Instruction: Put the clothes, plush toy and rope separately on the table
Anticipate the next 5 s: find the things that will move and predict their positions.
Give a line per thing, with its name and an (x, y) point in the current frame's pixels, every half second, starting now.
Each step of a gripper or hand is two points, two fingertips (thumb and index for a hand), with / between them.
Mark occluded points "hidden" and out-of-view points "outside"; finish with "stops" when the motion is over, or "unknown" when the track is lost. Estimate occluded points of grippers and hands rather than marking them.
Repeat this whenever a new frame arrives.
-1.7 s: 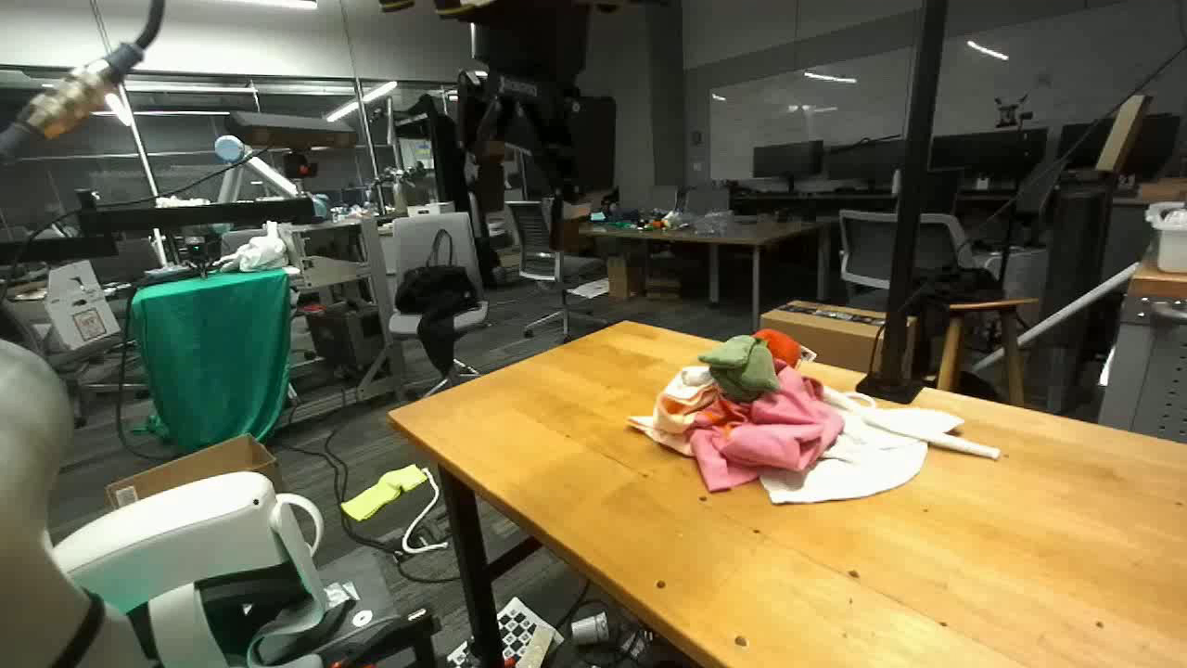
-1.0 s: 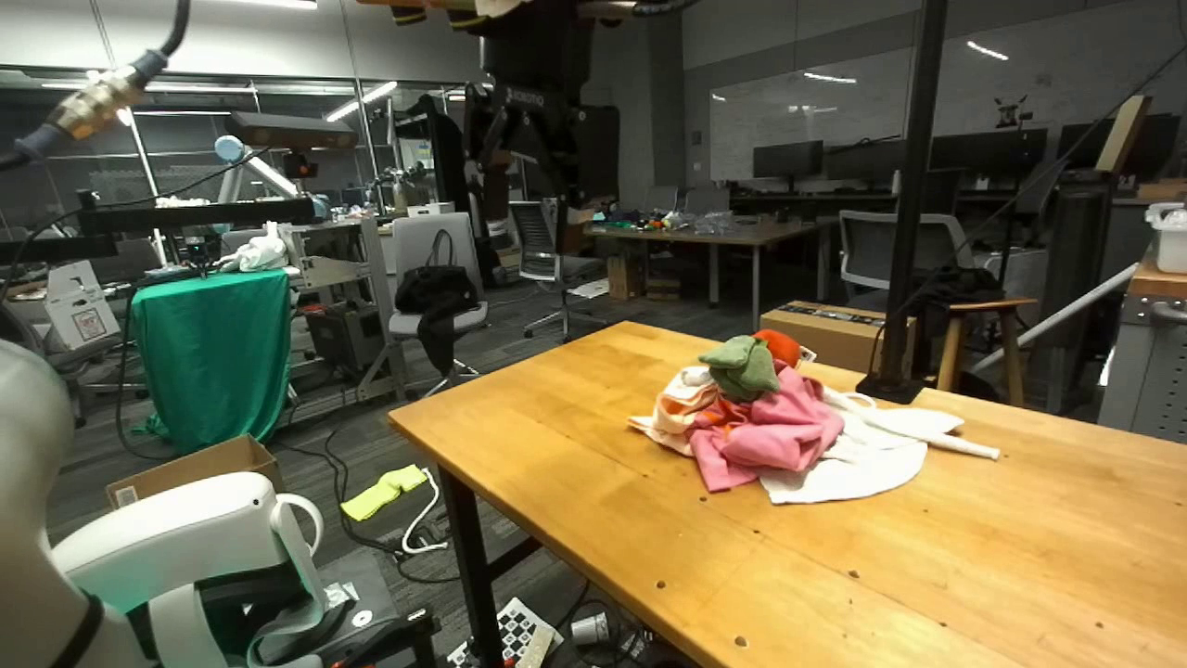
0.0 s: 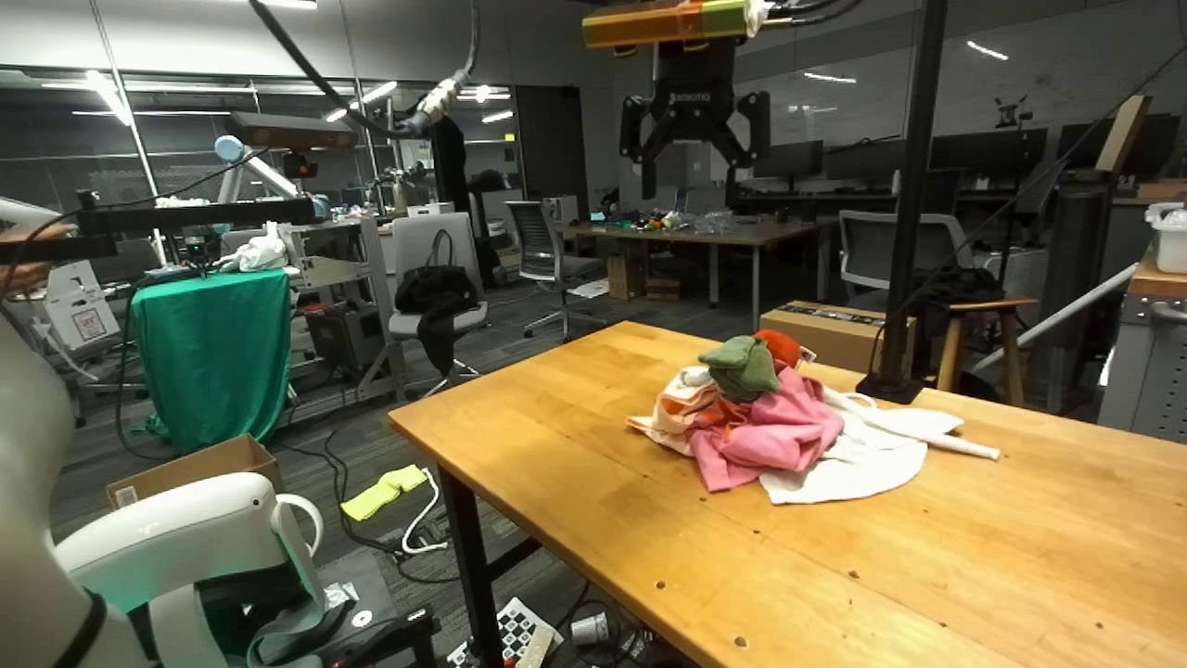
orange and green carrot plush toy: (753, 362) (753, 362) (753, 362) (753, 362) (753, 362) (753, 364) (750, 364) (748, 365) (749, 362) (772, 341) (867, 336)
operator's hand: (37, 223)/(71, 228) (74, 271)/(111, 273) (110, 318)/(151, 317) (125, 346)/(163, 345) (138, 370)/(171, 370) (133, 367)/(163, 367) (127, 371)/(154, 372) (123, 375)/(147, 378) outside outside outside
gripper: (733, 204)/(656, 200) (775, 206)/(705, 206) (769, 261)/(706, 260) (793, 309)/(730, 311) (826, 334)/(763, 339) (831, 348)/(768, 351) (809, 354)/(749, 350) (792, 367)/(747, 360) (775, 366)/(760, 364) (790, 332)/(777, 331) (891, 303)/(875, 304)

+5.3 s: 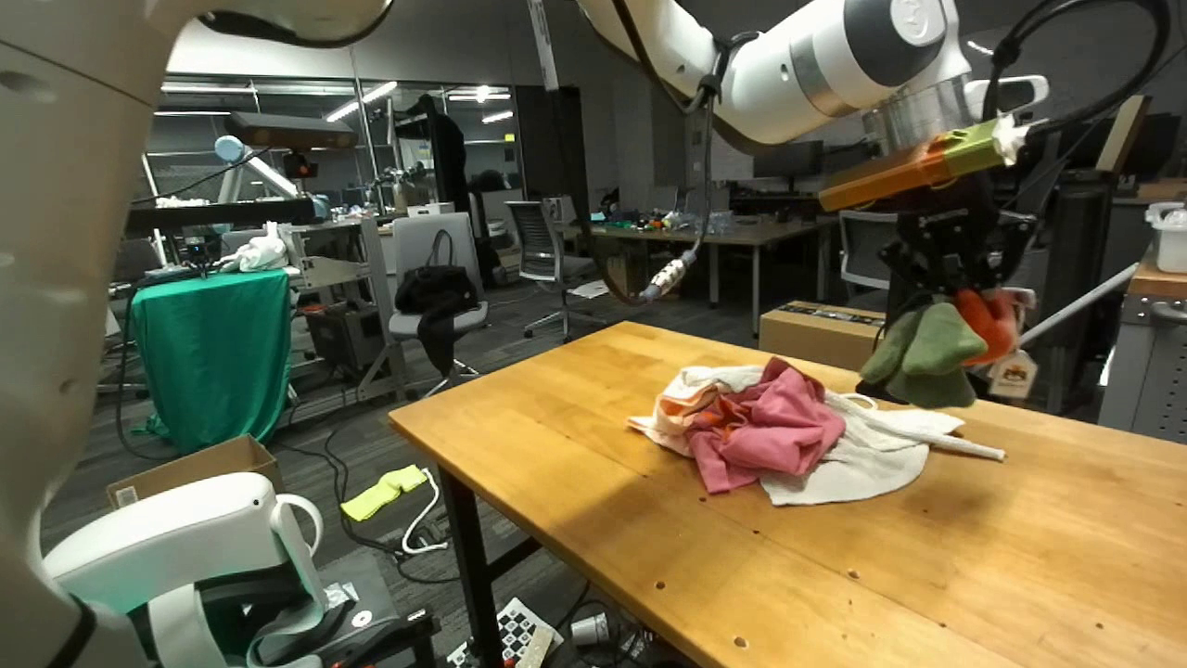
orange and green carrot plush toy: (942, 347) (1097, 460) (1135, 591) (1131, 638) hidden (1104, 662) stops
gripper: (986, 322)/(966, 323) (1185, 434)/(1152, 432) outside outside outside (1169, 420)/(1035, 415) (912, 371)/(829, 365) (804, 395)/(730, 377) (776, 442)/(700, 418) (792, 433)/(716, 418) (811, 445)/(734, 439)

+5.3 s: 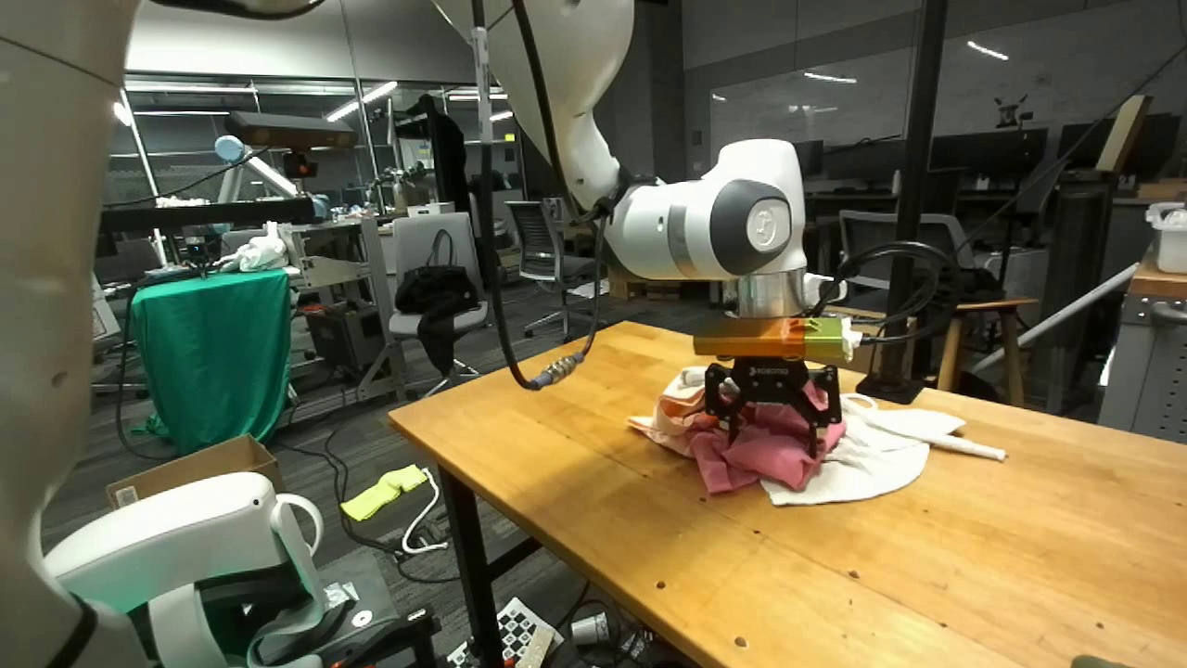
pink cloth: (766, 438) (781, 432) (796, 427) (830, 363) (894, 249) (973, 216) (1059, 291) (1145, 365) (1159, 422) (1138, 471) (1133, 481)
gripper: (812, 453)/(738, 447) (802, 462)/(771, 460) (826, 439)/(814, 438) (868, 323)/(854, 325) (924, 159)/(908, 164) (990, 95)/(973, 103) (1124, 140)/(1105, 149) outside outside outside (1081, 227)/(981, 264)

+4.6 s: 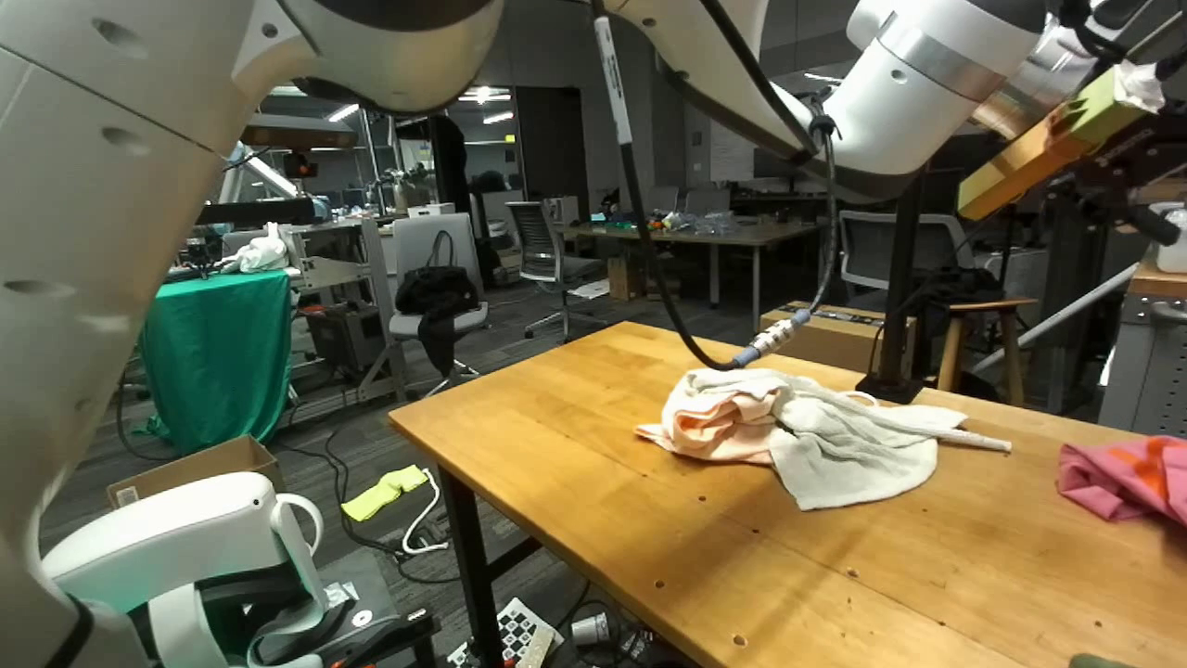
white towel: (835, 436) (835, 436) (835, 436) (835, 436) (835, 436) (835, 436) (836, 436) (838, 434) (837, 429) (822, 389) (796, 324)
thick white rope: (851, 405) (851, 405) (851, 405) (851, 405) (852, 405) (855, 406) (858, 408) (863, 408) (867, 405) (860, 372) (840, 320)
gripper: outside/(1184, 234) (1036, 237)/(942, 270) (863, 302)/(784, 315) (774, 353)/(705, 360) (741, 368)/(677, 373) (742, 383)/(680, 390) (739, 392)/(697, 396) (723, 389)/(715, 390) (731, 372)/(724, 373) (765, 287)/(757, 289) (778, 188)/(770, 192)

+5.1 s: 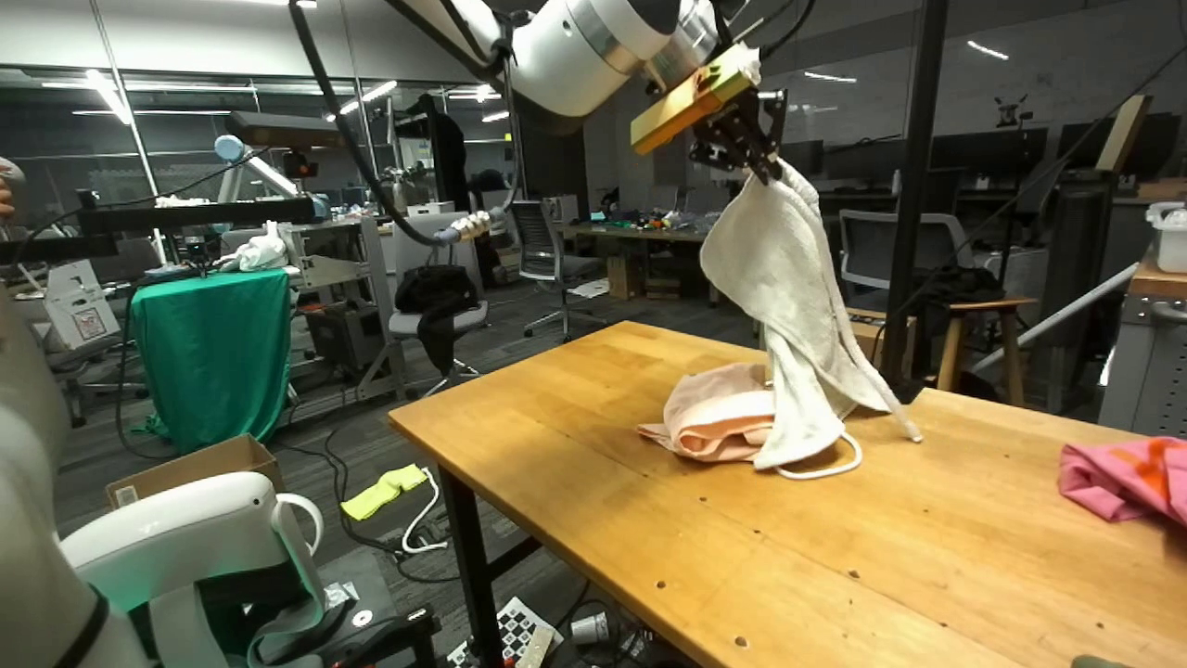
white towel: (790, 312) (778, 245) (758, 196) (683, 260) (647, 290) (621, 323) (622, 340) (632, 349) stops
thick white rope: (835, 310) (815, 245) (787, 197) (706, 251) (660, 274) (625, 302) (617, 310) (620, 295) (620, 244) (598, 191) (538, 213)
operator's hand: (0, 174)/(11, 180) (27, 168)/(49, 171) (56, 166)/(88, 167) (99, 189)/(135, 192) (130, 226)/(154, 229) (141, 233)/(165, 234) (143, 235)/(168, 234) (135, 197)/(160, 195) (113, 135)/(137, 132) (69, 113)/(97, 110) (42, 140)/(75, 141)
gripper: (778, 173)/(771, 177) (780, 71)/(772, 76) (743, 61)/(737, 66) (670, 152)/(665, 156) (625, 193)/(619, 196) (578, 239)/(573, 241) (577, 261)/(572, 263) (596, 264)/(591, 266) (592, 168)/(587, 170) (579, 100)/(575, 102) (523, 119)/(517, 120)

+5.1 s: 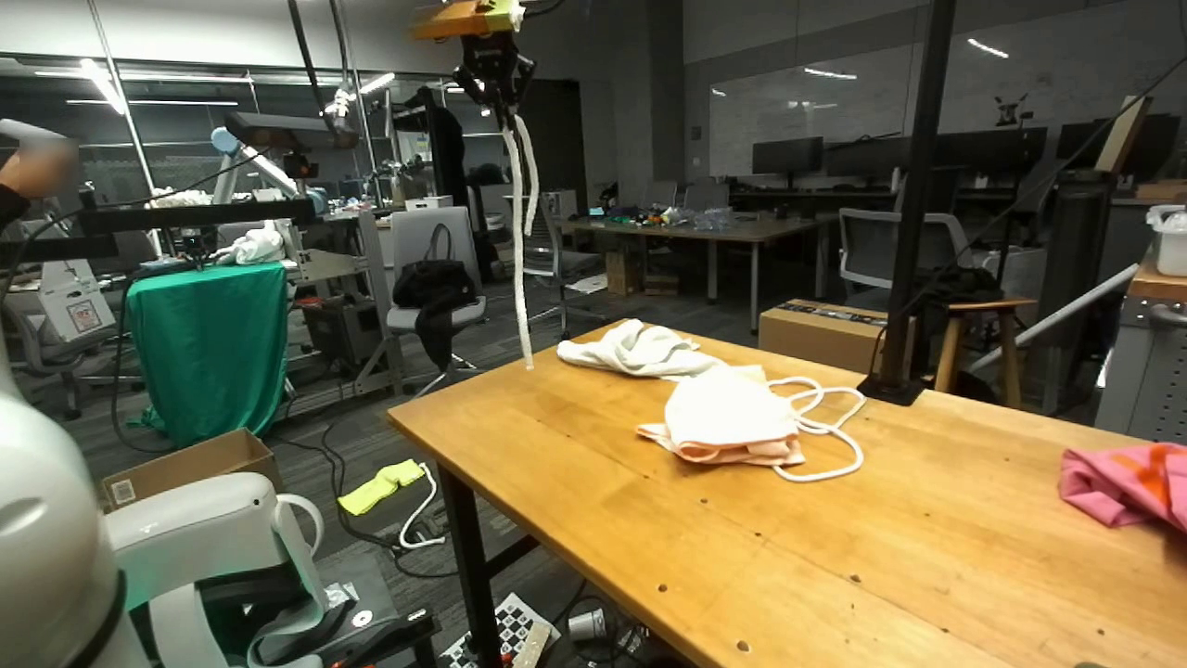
thick white rope: (519, 223) (515, 287) (482, 364) (472, 397) (480, 410) (505, 420) (532, 429) stops
operator's hand: (41, 150)/(74, 152) (36, 223)/(66, 225) (28, 276)/(59, 282) (43, 304)/(84, 312) (65, 334)/(106, 341) (72, 328)/(105, 333) (68, 312)/(96, 314) (52, 312)/(89, 317) (55, 329)/(91, 335) (67, 356)/(98, 363) (80, 383)/(104, 390)
gripper: (514, 126)/(508, 126) (512, 188)/(506, 187) (486, 279)/(480, 276) (453, 347)/(447, 343) (488, 382)/(482, 379) (528, 399)/(523, 395) (544, 400)/(522, 387) (597, 346)/(547, 335) (698, 345)/(638, 346) (733, 392)/(672, 389) (739, 419)/(678, 414)

